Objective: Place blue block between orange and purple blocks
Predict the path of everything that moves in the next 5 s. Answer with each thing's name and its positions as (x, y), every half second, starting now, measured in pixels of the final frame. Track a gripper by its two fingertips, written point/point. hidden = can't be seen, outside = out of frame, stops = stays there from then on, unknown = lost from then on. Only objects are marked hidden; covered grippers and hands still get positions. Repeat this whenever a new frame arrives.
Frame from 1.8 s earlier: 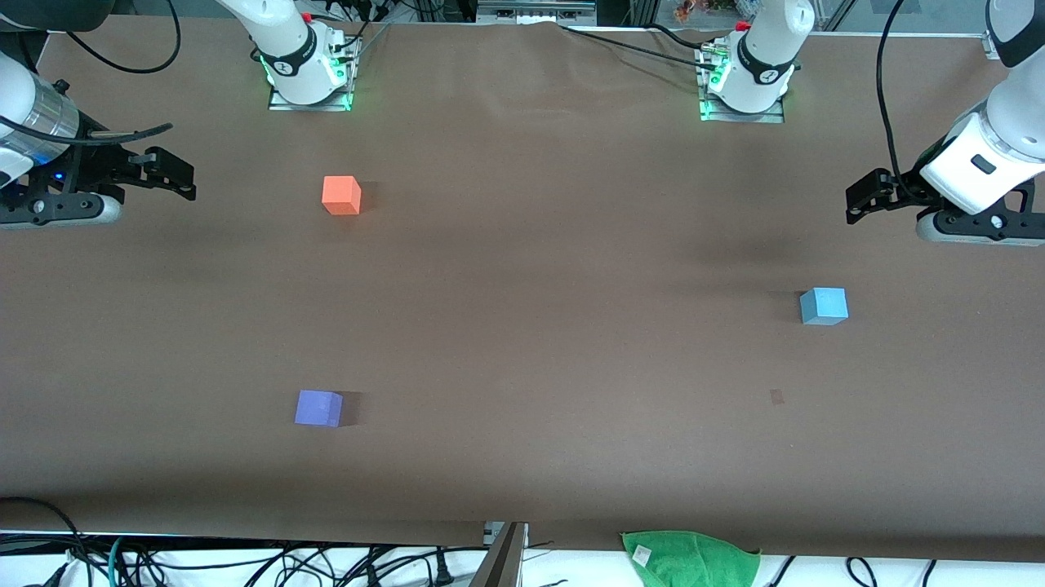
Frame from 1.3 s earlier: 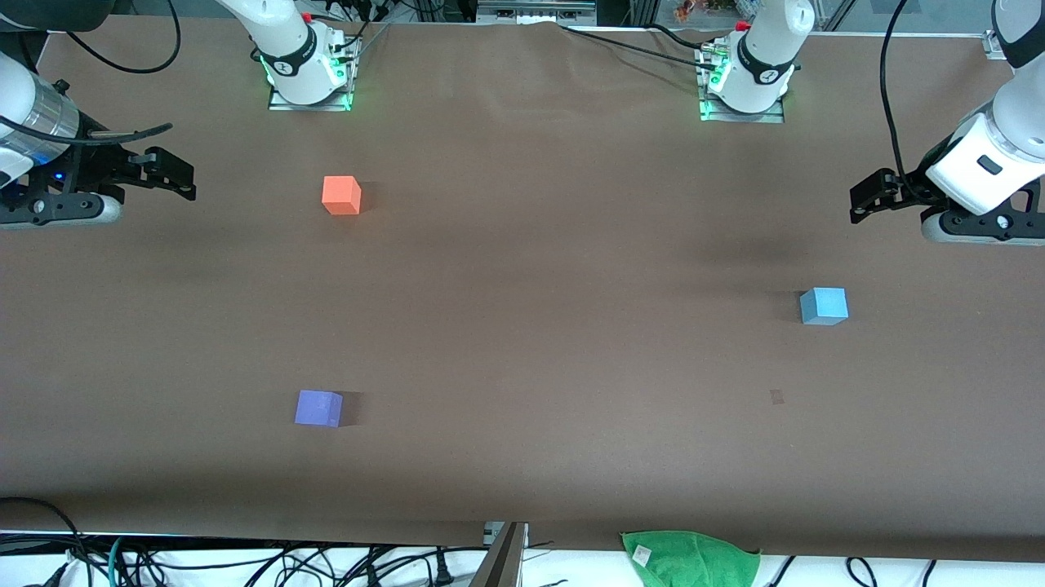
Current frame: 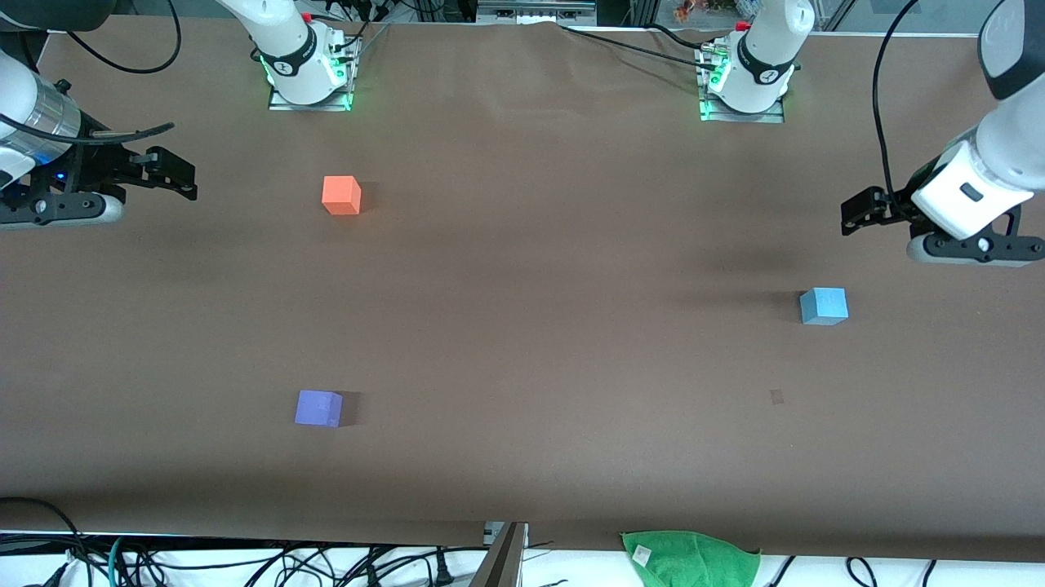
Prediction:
light blue block: (823, 305) (823, 305) (823, 305) (823, 305) (823, 305) (797, 301) (751, 295) hidden hidden hidden hidden
robot's left gripper: (846, 229)/(908, 232) (837, 284)/(892, 284) (824, 309)/(874, 312) (814, 303)/(859, 309) (807, 302)/(847, 307) (808, 304)/(835, 308) (776, 289)/(806, 299) (645, 261)/(674, 269) (543, 258)/(570, 260) (525, 266)/(555, 267) (531, 262)/(576, 262)
robot's right gripper: (127, 198)/(192, 194) (127, 198)/(192, 194) (128, 198)/(192, 194) (128, 198)/(193, 194) (128, 198)/(193, 194) (128, 198)/(193, 194) (128, 198)/(193, 194) (127, 198)/(192, 194) (131, 199)/(195, 194) (137, 224)/(198, 221) (145, 232)/(205, 229)

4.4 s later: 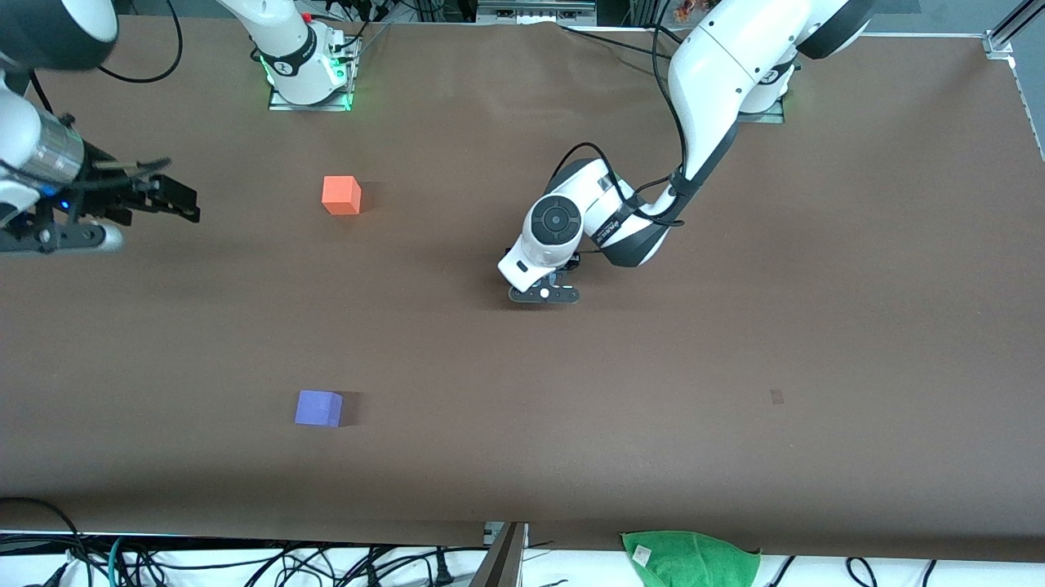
light blue block: hidden hidden (540, 271) (540, 271) (540, 271) (540, 271) (540, 271) (527, 272) (463, 279) (399, 285) (349, 290)
robot's left gripper: (525, 264)/(553, 265) (528, 264)/(572, 264) (626, 263)/(681, 253) (788, 275)/(850, 265) (832, 248)/(898, 246) (865, 211)/(930, 206) (863, 206)/(928, 202) (848, 198)/(912, 196) stops
robot's right gripper: (133, 218)/(194, 215) (143, 231)/(203, 229) (209, 254)/(263, 246) (350, 262)/(401, 260) (475, 260)/(520, 267) (512, 256)/(554, 263) (524, 258)/(565, 262) (520, 263)/(558, 267) (506, 281)/(532, 284) (413, 301)/(442, 300) (325, 282)/(352, 281)

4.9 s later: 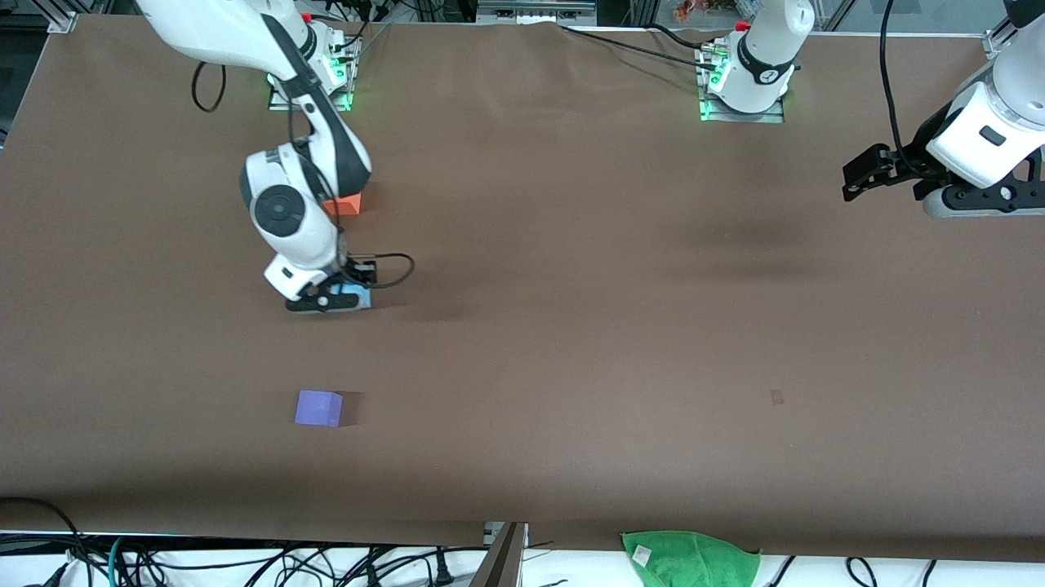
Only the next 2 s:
robot's right gripper: (335, 286)/(363, 284) (323, 283)/(351, 281) (306, 289)/(350, 287) (254, 234)/(308, 233) (189, 155)/(250, 148)

